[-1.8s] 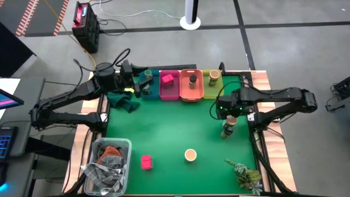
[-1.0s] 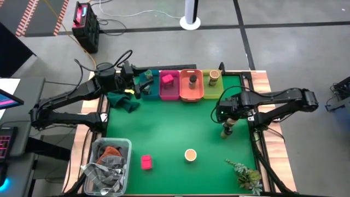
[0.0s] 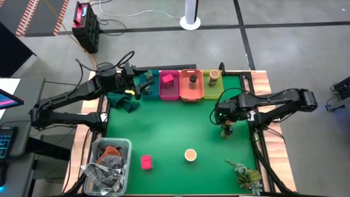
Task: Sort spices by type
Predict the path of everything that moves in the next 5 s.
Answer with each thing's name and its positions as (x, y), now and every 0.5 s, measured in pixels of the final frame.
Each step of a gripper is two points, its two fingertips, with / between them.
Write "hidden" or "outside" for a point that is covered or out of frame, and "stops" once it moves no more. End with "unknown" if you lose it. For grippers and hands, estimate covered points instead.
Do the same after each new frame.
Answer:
spice jar with tan lid: (229, 123) (227, 122) (219, 102) (215, 88) stops
robot's left gripper: (149, 71)/(153, 82) (148, 71)/(153, 81) (149, 71)/(154, 79) (154, 77)/(158, 84) (153, 70)/(157, 78) (155, 71)/(158, 79) (160, 86)/(163, 95) (160, 100)/(163, 110) stops
robot's right gripper: (222, 122)/(236, 120) (221, 123)/(232, 122) (216, 109)/(226, 107) (217, 86)/(227, 86) (210, 91)/(220, 89) (210, 85)/(222, 83) (210, 99)/(221, 95) (220, 120)/(232, 114) (222, 127)/(233, 123) (224, 132)/(236, 128) (221, 135)/(232, 132)

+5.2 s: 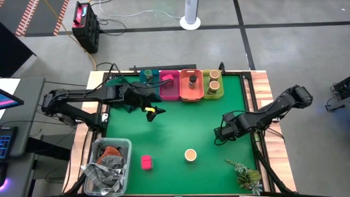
robot's left gripper: (162, 102)/(165, 111) (165, 103)/(168, 112) (166, 102)/(169, 111) (162, 87)/(166, 95) (158, 78)/(162, 86) (155, 73)/(160, 81) (154, 75)/(159, 82) (155, 75)/(159, 83) (161, 87)/(164, 95) (163, 100)/(165, 111) (177, 120)/(173, 131)
robot's right gripper: (221, 133)/(233, 130) (219, 133)/(227, 131) (218, 132)/(226, 130) (195, 114)/(201, 113) (195, 85)/(201, 83) (189, 88)/(195, 84) (190, 93)/(197, 89) (192, 88)/(199, 85) (185, 108)/(191, 101) (187, 132)/(193, 124) (194, 148)/(201, 140)

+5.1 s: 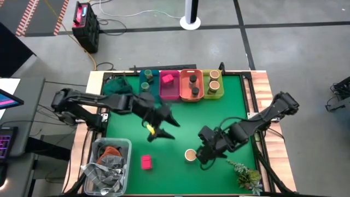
spice jar with tan lid: (190, 155) (190, 155) (190, 155) (190, 155) (190, 156) (192, 150) (202, 120) (205, 107) (203, 115) (203, 122) (204, 124)
robot's left gripper: (180, 127)/(175, 138) (188, 143)/(185, 155) (193, 148)/(189, 161) (193, 149)/(187, 165) (194, 148)/(189, 163) (193, 149)/(191, 159) (201, 117)/(201, 127) (205, 98)/(206, 108) (203, 113)/(203, 122) (203, 112)/(203, 123) (200, 103)/(202, 114)
robot's right gripper: (197, 151)/(203, 143) (210, 159)/(218, 152) (217, 159)/(225, 153) (216, 156)/(224, 151) (215, 154)/(224, 150) (215, 153)/(224, 149) (214, 148)/(223, 145) (212, 143)/(222, 141) (218, 136)/(227, 133) stops

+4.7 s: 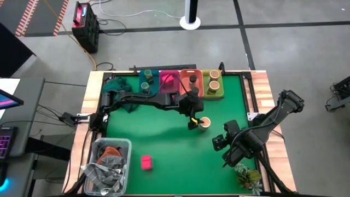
spice jar with tan lid: (204, 124) (204, 124) hidden (204, 124) (204, 124) (204, 124) hidden (215, 88) (222, 76) (216, 81) (211, 86)
robot's left gripper: (203, 111)/(204, 122) (198, 97)/(199, 108) (191, 93)/(192, 104) (178, 74)/(181, 85) (164, 65)/(168, 77) (160, 70)/(163, 81) (157, 64)/(161, 76) (159, 54)/(163, 65) (156, 53)/(160, 64) stops
robot's right gripper: (218, 136)/(228, 133) (213, 133)/(222, 129) (200, 124)/(208, 117) (200, 124)/(209, 114) (199, 128)/(207, 118) (203, 134)/(209, 124) (207, 124)/(213, 117) (210, 90)/(219, 87) (227, 80)/(237, 78) (223, 88)/(232, 85) (218, 88)/(227, 84)

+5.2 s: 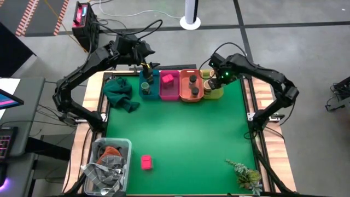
robot's left gripper: (155, 54)/(160, 64) (155, 55)/(159, 65) (155, 55)/(159, 65) (156, 56)/(160, 66) (156, 56)/(160, 66) (159, 61)/(162, 71) (154, 114)/(152, 125) (154, 145)/(148, 156) (153, 160)/(143, 166) stops
robot's right gripper: (216, 87)/(225, 84) (214, 87)/(222, 83) (213, 87)/(222, 83) (213, 87)/(222, 83) (212, 88)/(223, 83) (217, 83)/(229, 78) (210, 88)/(223, 84) (207, 106)/(219, 98) stops

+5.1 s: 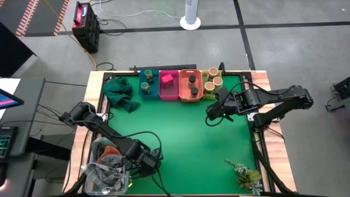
robot's left gripper: (152, 161)/(141, 164) (154, 159)/(143, 163) (152, 157)/(141, 161) (155, 160)/(144, 163) (156, 158)/(148, 161) (157, 158)/(149, 161) (157, 155)/(149, 159) (159, 154)/(151, 158) (161, 158)/(150, 163) (163, 155)/(152, 161) (160, 154)/(154, 159)

